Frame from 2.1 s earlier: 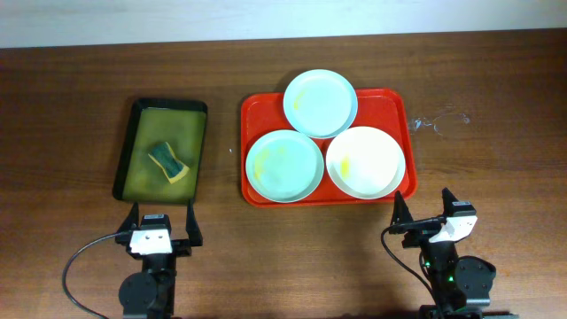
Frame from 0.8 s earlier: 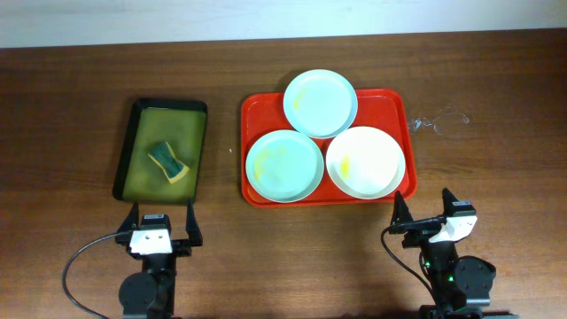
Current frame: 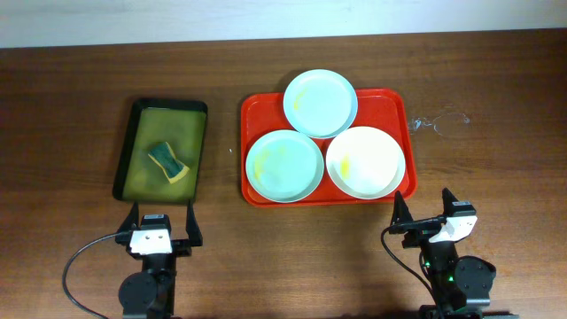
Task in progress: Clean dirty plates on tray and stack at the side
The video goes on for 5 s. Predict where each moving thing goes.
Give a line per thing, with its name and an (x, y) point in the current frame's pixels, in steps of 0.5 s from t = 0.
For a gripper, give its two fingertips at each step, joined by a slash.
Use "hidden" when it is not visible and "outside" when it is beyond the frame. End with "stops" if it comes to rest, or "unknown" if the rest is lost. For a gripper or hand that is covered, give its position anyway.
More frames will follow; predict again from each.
green and yellow sponge: (168, 162) (168, 162) (168, 162) (168, 163) (166, 165) (163, 166) (164, 162) (230, 156) (290, 155) (283, 156) (283, 156)
robot's left gripper: (138, 204)/(187, 200) (178, 189)/(228, 220) (142, 120)/(190, 117) (151, 175)/(177, 158) (151, 184)/(183, 163) (149, 172)/(171, 159) (154, 141)/(154, 141) (218, 109)/(218, 109) (286, 147)/(286, 147) (281, 145)/(281, 145) (280, 145)/(280, 145)
robot's right gripper: (398, 192)/(442, 190) (398, 192)/(442, 190) (398, 192)/(442, 190) (398, 192)/(442, 190) (398, 192)/(442, 190) (398, 192)/(442, 190) (398, 192)/(442, 190) (398, 192)/(442, 190) (398, 192)/(442, 190) (390, 202)/(426, 175) (317, 159)/(348, 161)

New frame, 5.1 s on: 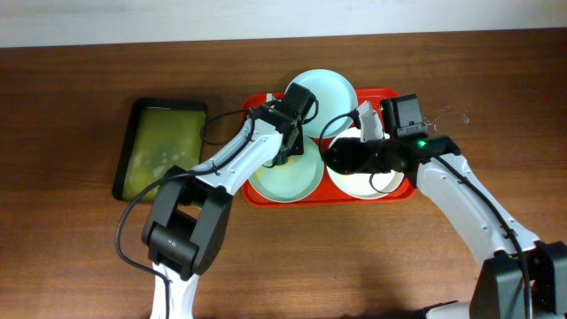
green and yellow sponge: (283, 156) (283, 156) (283, 156) (288, 166) (290, 171) (276, 167) (251, 162) (229, 152) stops
pale green plate: (285, 166) (285, 166) (284, 166) (289, 166) (293, 167) (290, 167) (303, 148) (349, 103) (396, 107) (444, 124) (464, 130)
white plate: (365, 162) (364, 163) (370, 160) (374, 157) stops
robot's left gripper: (279, 145)/(279, 145) (280, 144)/(280, 144) (280, 144)/(280, 144) (287, 151)/(287, 151) (259, 161)/(259, 161) (282, 156)/(282, 156) (241, 132)/(241, 132) (214, 138)/(214, 138) stops
robot's right gripper: (323, 158)/(344, 160) (319, 170)/(331, 171) (321, 173)/(333, 174) (327, 160)/(331, 161) (327, 162)/(328, 162) (327, 162)/(327, 162) (332, 159)/(333, 159) (365, 78)/(365, 78) (441, 107)/(441, 107) (504, 94)/(526, 109) (349, 100)/(359, 101)

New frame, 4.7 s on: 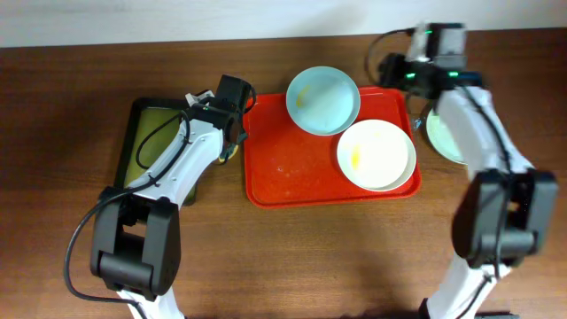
green and yellow sponge: (226, 150) (226, 150) (226, 152) (226, 154) (227, 154) (165, 155) (186, 134) (216, 142) (247, 150) (277, 158) (265, 162)
light blue plate: (322, 100) (304, 113) (300, 144) (297, 158) (294, 156) (287, 152) stops
robot's left gripper: (217, 139)/(217, 139) (217, 139)/(217, 139) (217, 139)/(217, 139) (217, 145)/(217, 145) (217, 145)/(217, 145) (155, 150)/(155, 150) (173, 123)/(173, 123) (276, 143)/(290, 140) (273, 140)/(284, 138) (269, 149)/(269, 149) (266, 154)/(266, 154)
robot's right gripper: (382, 67)/(404, 71) (337, 109)/(337, 109) (329, 156)/(332, 156) (335, 161)/(346, 163) (322, 161)/(332, 163) (326, 152)/(326, 152) (324, 152)/(324, 152) stops

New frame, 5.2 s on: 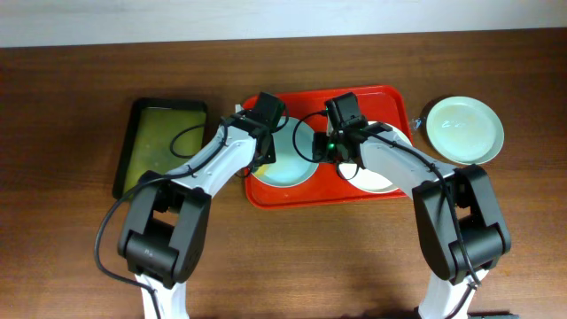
green and yellow sponge: (260, 164) (246, 149) (232, 135) (224, 125) (232, 122) stops
light blue plate: (283, 152) (282, 152) (294, 140) (340, 118) (423, 159) (423, 161) (427, 188) (427, 190) (445, 130) (467, 124) (469, 125)
robot's left gripper: (249, 157)/(249, 157) (262, 157)/(262, 157) (219, 123)/(219, 123) (216, 114)/(216, 114) (227, 109)/(227, 109) stops
robot's right gripper: (319, 152)/(320, 152) (320, 152)/(320, 152) (335, 141)/(335, 141) (335, 87)/(335, 87) (444, 105)/(454, 106) (436, 168)/(454, 181) (454, 158)/(462, 165) (456, 204)/(471, 213) (473, 172)/(473, 172) (497, 126)/(513, 139) (403, 158)/(424, 171)

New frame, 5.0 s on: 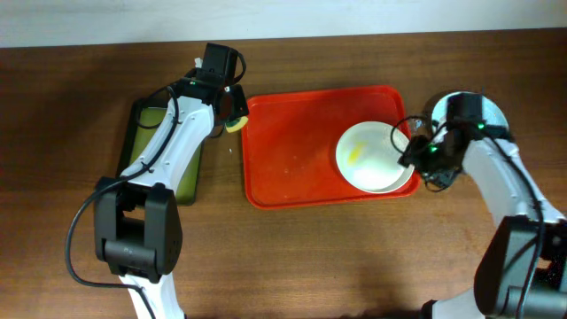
green and yellow sponge: (235, 121) (235, 122) (235, 123) (228, 128) (216, 135) (223, 146) (290, 164) (278, 159) (221, 158) (173, 159) (165, 163)
white plate: (376, 157) (359, 157) (317, 157) (298, 158) (294, 159) (291, 160) (291, 160) (291, 160) (291, 160) (292, 161) (297, 162)
robot's left gripper: (229, 108)/(229, 108) (229, 109)/(229, 109) (229, 108)/(229, 108) (178, 125)/(178, 125) (170, 158)/(170, 158) (227, 132)/(227, 132) (275, 158)/(275, 158) (294, 153)/(294, 153) (251, 140)/(251, 140) (160, 157)/(162, 156) (136, 143)/(171, 115)
robot's right gripper: (399, 163)/(420, 176) (395, 171)/(410, 181) (345, 154)/(347, 155) (336, 157)/(336, 157) (336, 156)/(336, 156) (326, 156)/(327, 156) (327, 156)/(327, 156) (327, 156)/(327, 156) (327, 156)/(327, 156) (327, 156)/(327, 156) (334, 158)/(334, 158)

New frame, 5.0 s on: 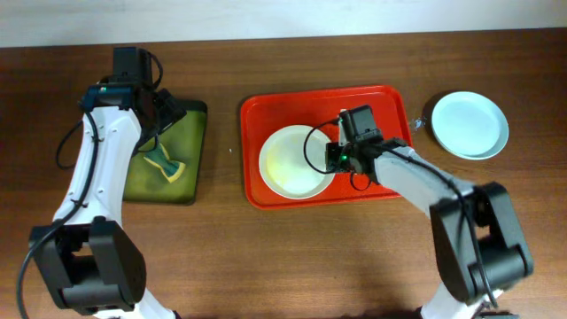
white plate: (297, 162) (317, 93) (394, 113) (470, 133) (477, 123) (470, 123) stops
robot's right gripper: (334, 158)/(334, 158) (325, 76)/(325, 76) (356, 102)/(356, 102) (504, 152)/(504, 152) (512, 134)/(512, 134) (497, 120)/(529, 146) (405, 180)/(452, 192) (376, 203)/(421, 206) (375, 202)/(417, 186) (388, 196)/(432, 189) (387, 196)/(432, 189)

